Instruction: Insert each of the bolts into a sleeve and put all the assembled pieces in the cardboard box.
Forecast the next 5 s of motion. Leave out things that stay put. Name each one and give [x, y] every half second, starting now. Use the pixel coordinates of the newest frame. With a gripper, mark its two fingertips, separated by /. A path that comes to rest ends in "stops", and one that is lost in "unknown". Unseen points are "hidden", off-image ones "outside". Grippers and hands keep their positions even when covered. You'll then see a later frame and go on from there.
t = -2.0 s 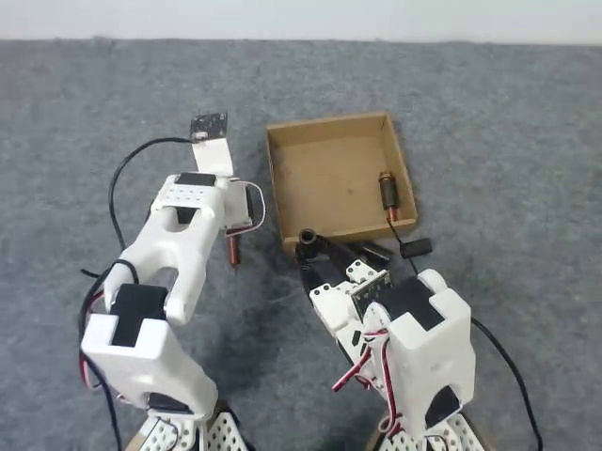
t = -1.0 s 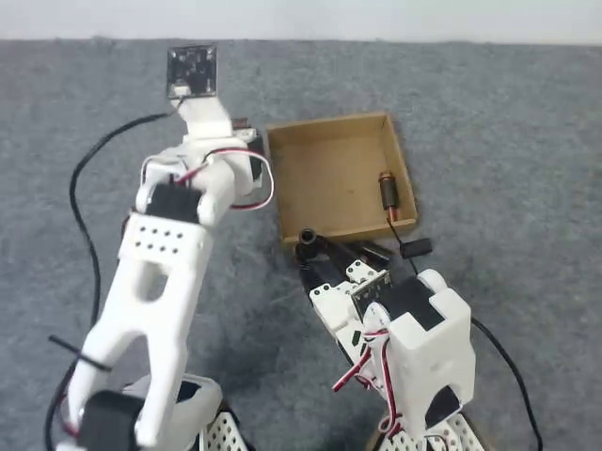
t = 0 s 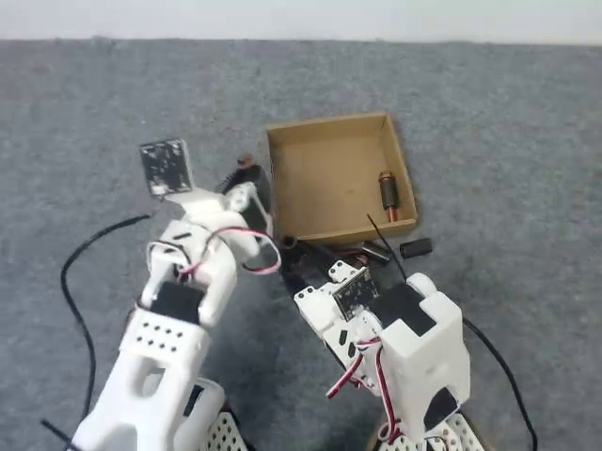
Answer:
copper bolt: [248, 177] [263, 187] [270, 198] [277, 208] [281, 219] [283, 229] [285, 231] [291, 239] [299, 249] stops
black sleeve: [290, 250] [289, 251] [289, 251] [290, 252] [290, 252] [292, 252] [293, 251] [296, 250] [299, 249] stops
left gripper: [239, 170]/[254, 168] [253, 179]/[269, 179] [260, 189]/[276, 190] [267, 199]/[283, 200] [271, 209]/[286, 210] [272, 219]/[287, 221] [273, 220]/[289, 223] [276, 220]/[303, 224] [278, 218]/[322, 224] [268, 215]/[305, 221] [243, 211]/[258, 213]
right gripper: [281, 256]/[300, 245] [280, 257]/[299, 246] [281, 258]/[300, 247] [281, 258]/[300, 248] [282, 258]/[301, 248] [283, 258]/[302, 248] [284, 257]/[304, 247] [287, 256]/[306, 245] [289, 254]/[309, 244] [290, 253]/[310, 243] [292, 251]/[312, 240]

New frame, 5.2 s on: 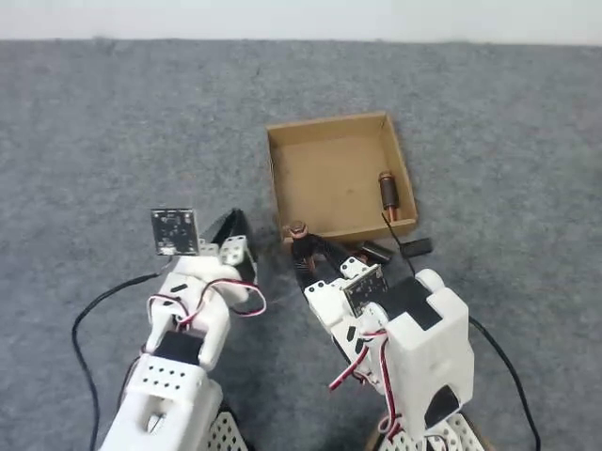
copper bolt: [303, 244] [321, 211] [340, 179] [359, 156] [378, 134] [373, 161] [372, 177] [372, 191] [372, 199] stops
black sleeve: [302, 244] [321, 210] [340, 176] [359, 153] [378, 130] [372, 155] [371, 171] [371, 186] [372, 195] stops
left gripper: [233, 210]/[240, 210] [221, 226]/[228, 226] [209, 242]/[215, 242] stops
right gripper: [293, 250]/[313, 240] [310, 215]/[332, 207] [328, 179]/[351, 174] [348, 160]/[370, 156] [367, 141]/[389, 137] [363, 161]/[382, 157] [362, 175]/[380, 171] [362, 188]/[381, 185] [366, 201]/[384, 198] [376, 217]/[392, 211] [393, 242]/[403, 227]

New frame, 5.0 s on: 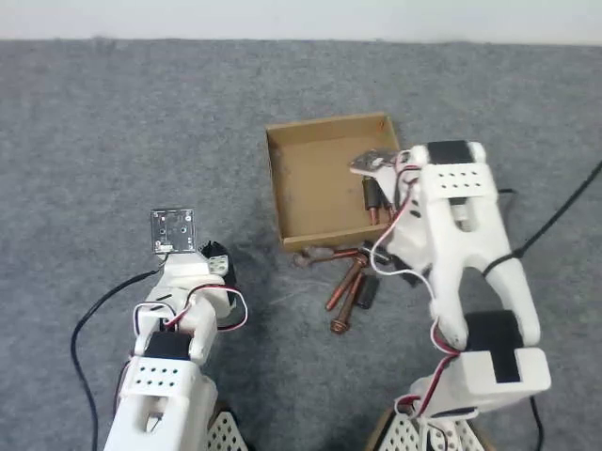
black sleeve: hidden [416, 248] [414, 249] [408, 253] [404, 257] [410, 263] hidden hidden hidden hidden hidden
right gripper: [393, 242]/[403, 227] [414, 258]/[420, 236] [413, 260]/[419, 237] [406, 263]/[410, 243] [402, 266]/[405, 248] [410, 271]/[415, 254] [448, 267]/[459, 255] [501, 264]/[518, 264] [511, 271]/[528, 273] [508, 277]/[525, 279] [505, 277]/[522, 280]

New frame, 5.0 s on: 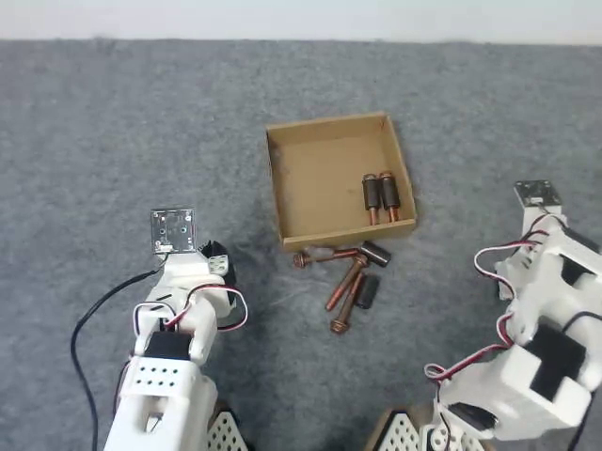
left gripper: [210, 242]/[216, 242] [212, 242]/[219, 242] [214, 242]/[221, 242] [216, 242]/[223, 242] [238, 249]/[245, 250] [277, 257]/[284, 260] [320, 270]/[331, 276] [337, 266]/[352, 275] [341, 265]/[358, 274] [344, 268]/[360, 276] [345, 269]/[356, 276]
right gripper: [505, 277]/[522, 280] [490, 280]/[507, 283] [475, 282]/[492, 286] [466, 285]/[483, 288] stops

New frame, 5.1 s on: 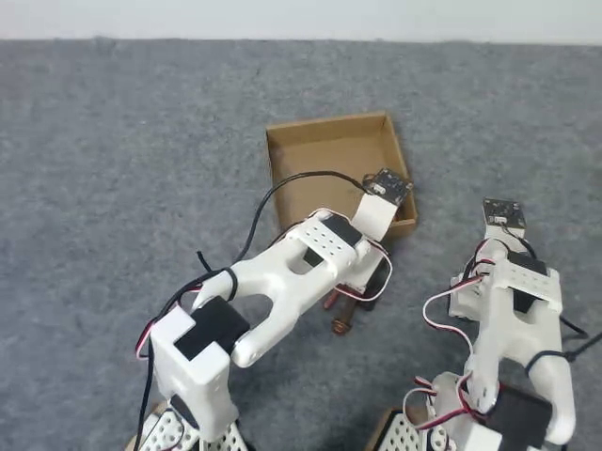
black sleeve: hidden hidden hidden hidden hidden hidden hidden hidden [456, 200] [420, 153] [341, 150]
copper bolt: [344, 281] [315, 291] [245, 272] [237, 269] [229, 266] [229, 266] [229, 265] [217, 259] stops
left gripper: [345, 270]/[356, 276] [318, 276]/[328, 283] [241, 258]/[252, 260] [232, 257]/[243, 257] [223, 255]/[234, 254] [222, 254]/[234, 253] [223, 252]/[234, 251] [210, 247]/[221, 245] stops
right gripper: [466, 285]/[483, 288] [466, 285]/[483, 288] [466, 285]/[483, 288] [466, 285]/[483, 288] [466, 285]/[483, 288] [466, 285]/[483, 288] [466, 285]/[483, 288] [459, 275]/[476, 277] [449, 221]/[468, 220] [410, 159]/[431, 156] [330, 157]/[353, 153]

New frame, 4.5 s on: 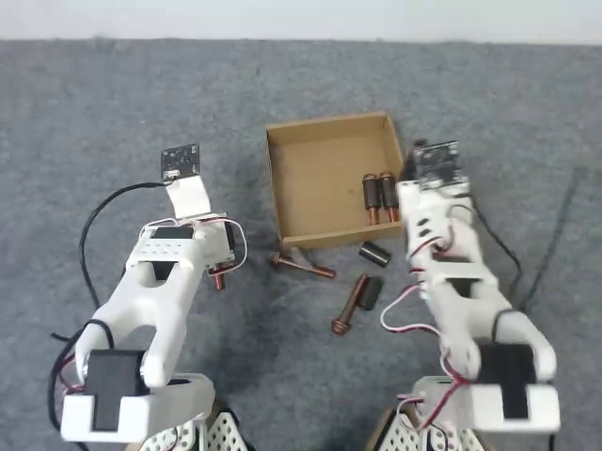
black sleeve: [420, 153] [341, 150] [309, 215] [312, 225] [310, 228] [303, 238] [297, 245] [290, 251] [285, 258] [280, 265] [277, 270]
copper bolt: [214, 257] [214, 257] [214, 257] [214, 257] [214, 254] [216, 248] [226, 219] [236, 190] [242, 194] [247, 206] [250, 213]
left gripper: [207, 246]/[218, 244] [207, 246]/[218, 244] [207, 246]/[218, 244] [207, 245]/[218, 244] [207, 242]/[218, 241] [209, 237]/[220, 235] [217, 209]/[231, 207] [226, 180]/[242, 179] [231, 185]/[248, 184] [236, 198]/[253, 198] [239, 206]/[256, 206]
right gripper: [410, 159]/[431, 156] [330, 157]/[353, 153] [298, 224]/[319, 216] [301, 230]/[322, 223] [299, 234]/[320, 226] [293, 245]/[314, 235] [287, 252]/[307, 241] [281, 259]/[300, 246] [276, 266]/[295, 253] [272, 274]/[291, 260] [269, 278]/[288, 264]

